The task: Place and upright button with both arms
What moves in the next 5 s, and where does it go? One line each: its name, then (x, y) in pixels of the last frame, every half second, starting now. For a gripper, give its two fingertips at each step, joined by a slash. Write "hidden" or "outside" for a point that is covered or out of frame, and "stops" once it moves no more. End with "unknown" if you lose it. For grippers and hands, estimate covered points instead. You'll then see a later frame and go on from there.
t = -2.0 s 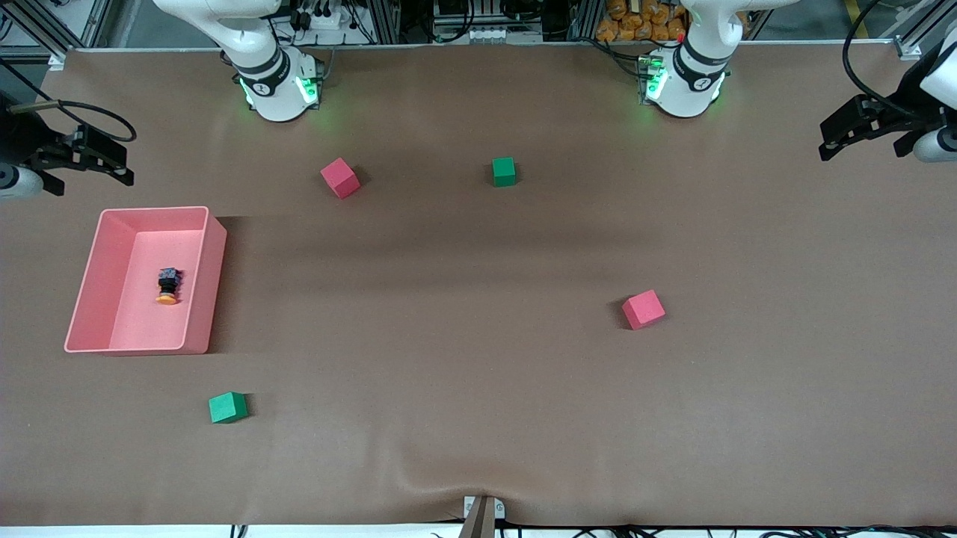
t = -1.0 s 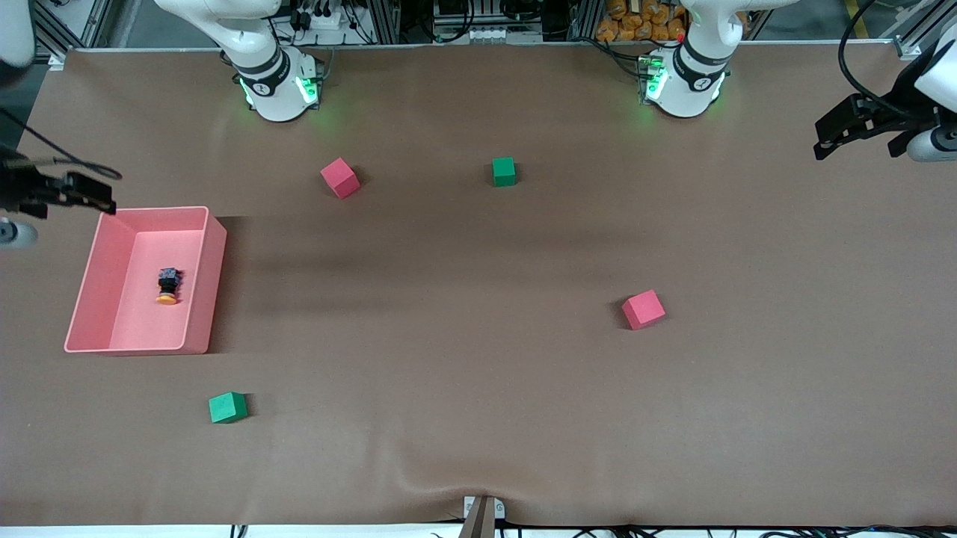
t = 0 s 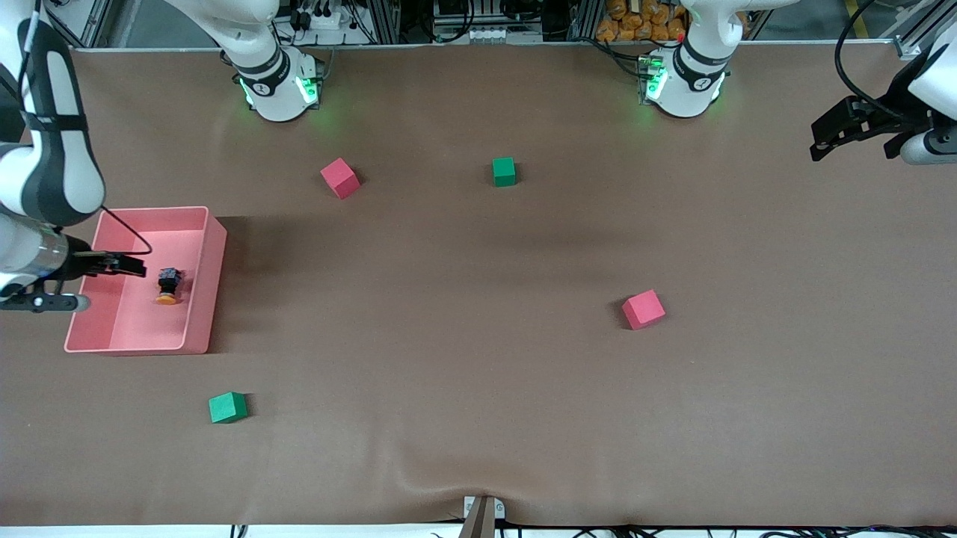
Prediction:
black push button with orange cap: (169, 285) (169, 285) (169, 285) (169, 285) (168, 286) (160, 289) (148, 293) (219, 297) (361, 293) (487, 288) (504, 274)
robot's left gripper: (815, 156)/(885, 152) (816, 157)/(885, 153) (816, 157)/(885, 153) (814, 158)/(882, 154) (811, 160)/(879, 157) (796, 158)/(864, 157) (794, 158)/(863, 157) (792, 160)/(860, 159) stops
robot's right gripper: (97, 271)/(142, 272) (118, 284)/(157, 281) (140, 290)/(177, 287) (144, 293)/(180, 289) (156, 294)/(183, 291) (151, 298)/(164, 296) (125, 303)/(139, 299) (216, 306)/(232, 304) (390, 310)/(405, 310) (481, 288)/(496, 287) (503, 277)/(516, 276)

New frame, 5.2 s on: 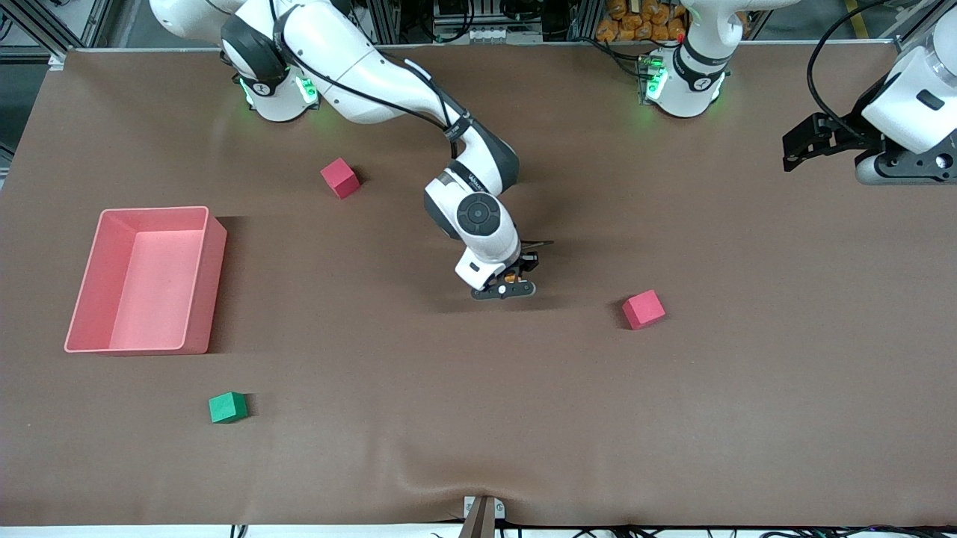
robot's left gripper: (787, 166)/(854, 166) (789, 171)/(856, 170) (788, 173)/(855, 172) (783, 179)/(849, 179) (784, 181)/(850, 180) (747, 201)/(809, 203) (630, 227)/(685, 227) (557, 253)/(605, 253) (521, 263)/(564, 263) (499, 266)/(539, 266) (498, 266)/(537, 265)
robot's right gripper: (506, 273)/(519, 271) (492, 289)/(531, 284) (417, 328)/(462, 331) (250, 312)/(296, 331) (122, 259)/(170, 276) (62, 188)/(121, 198) (81, 189)/(144, 188) (80, 175)/(144, 172) stops

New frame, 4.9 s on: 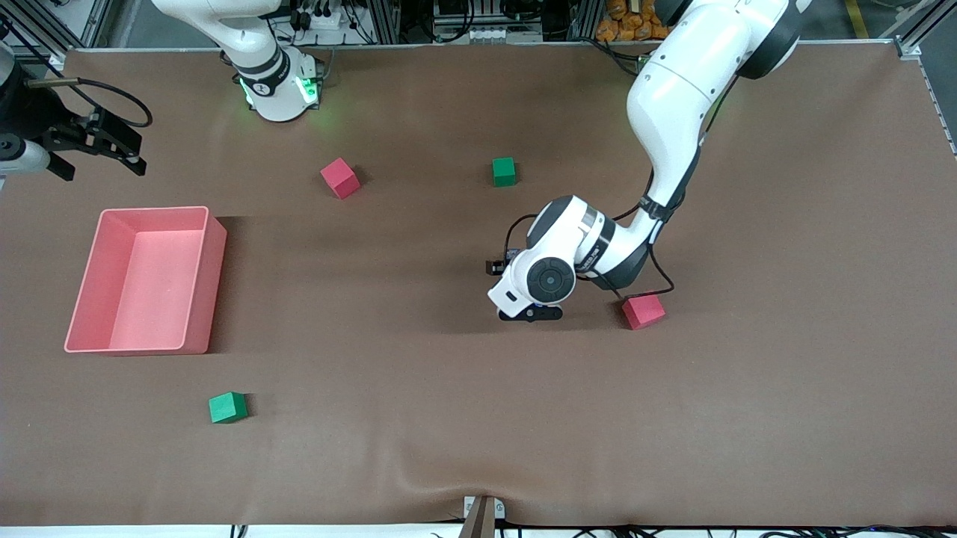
robot's left gripper: (498, 266)/(537, 265) (493, 264)/(532, 263) (493, 260)/(530, 259) (497, 255)/(527, 255) (499, 254)/(527, 253) (500, 254)/(527, 254) (501, 255)/(526, 255) (502, 258)/(526, 258) (506, 259)/(522, 259) (500, 261)/(517, 260) (467, 256)/(485, 256)

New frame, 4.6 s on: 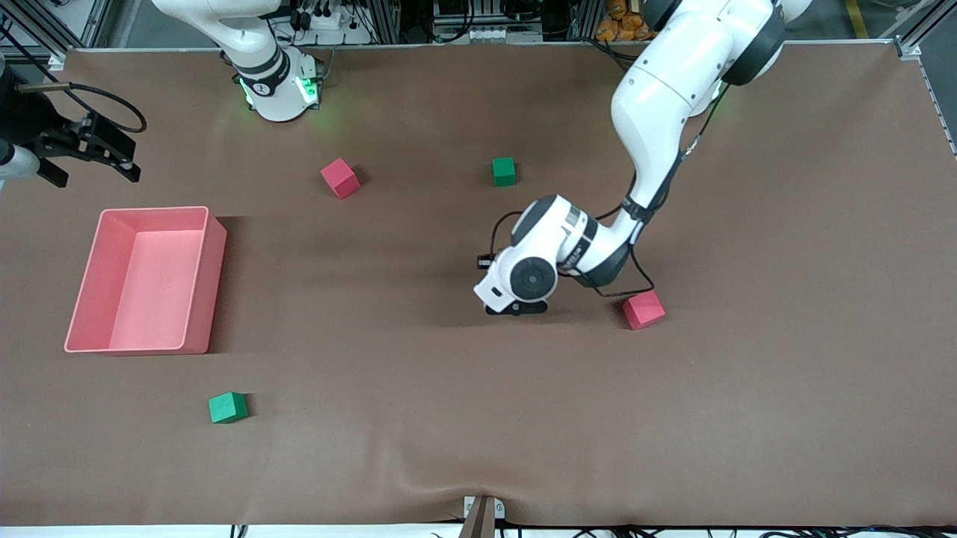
robot's left gripper: (496, 259)/(513, 258) (462, 258)/(479, 257) (428, 259)/(446, 257) (420, 260)/(438, 257) (416, 269)/(433, 266) (417, 273)/(434, 272) (417, 272)/(434, 271) (419, 273)/(437, 272) (401, 250)/(438, 247) (398, 209)/(434, 198) (397, 189)/(441, 177)

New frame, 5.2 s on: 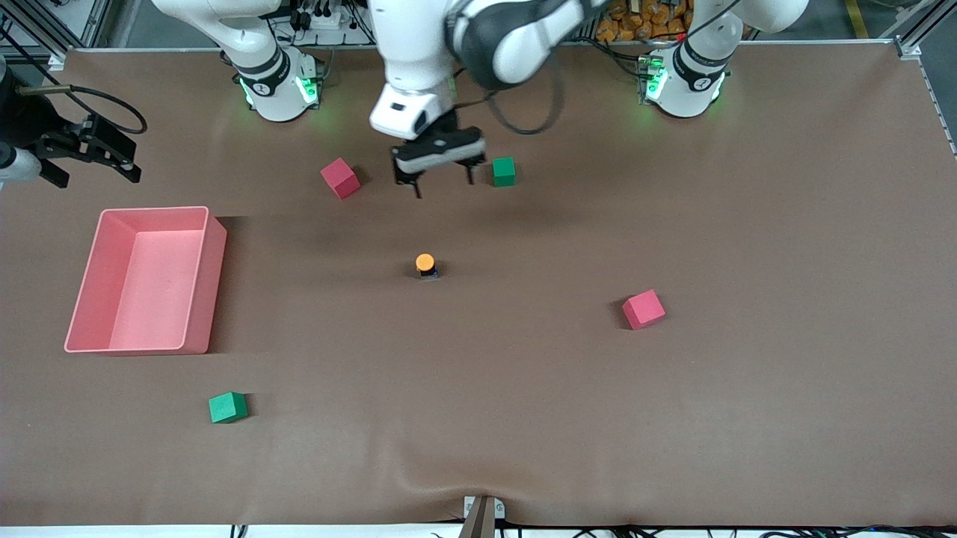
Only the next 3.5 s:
robot's left gripper: (418, 196)/(465, 183) (545, 234)/(603, 224) (671, 242)/(734, 236) (773, 240)/(838, 241) (794, 228)/(861, 230) (807, 181)/(874, 180) (814, 167)/(882, 165) (814, 163)/(881, 161)

